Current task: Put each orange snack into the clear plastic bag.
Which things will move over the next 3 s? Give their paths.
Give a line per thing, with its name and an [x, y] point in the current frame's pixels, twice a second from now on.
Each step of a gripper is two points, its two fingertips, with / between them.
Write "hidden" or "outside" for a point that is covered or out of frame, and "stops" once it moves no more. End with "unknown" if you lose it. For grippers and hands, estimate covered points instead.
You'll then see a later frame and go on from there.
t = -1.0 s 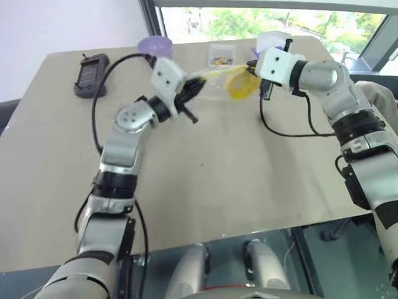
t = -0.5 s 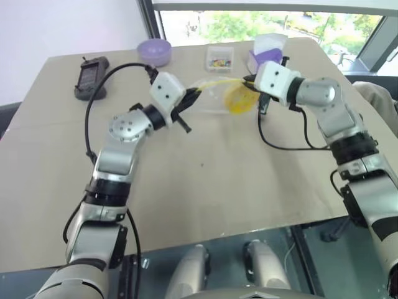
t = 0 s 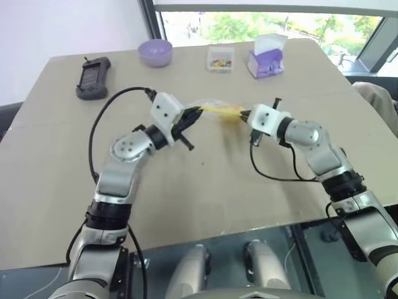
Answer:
clear plastic bag with yellow zipper: [218, 110] [219, 114] [220, 116] [221, 117] [223, 103] [228, 108] [227, 134]
round orange snack: [233, 114] [234, 115] [234, 116] [235, 117] [245, 100] [246, 106] [242, 132]
left gripper: [201, 107]/[203, 110] [207, 117]/[208, 120] [207, 121]/[208, 124] [206, 125]/[207, 127] [187, 85]/[190, 88] [193, 109]/[195, 111] [178, 141]/[193, 158]
right gripper: [240, 112]/[239, 116] [243, 115]/[241, 118] [250, 117]/[249, 121] [256, 118]/[255, 121] [266, 78]/[265, 83] [269, 98]/[268, 102] [277, 129]/[267, 152]

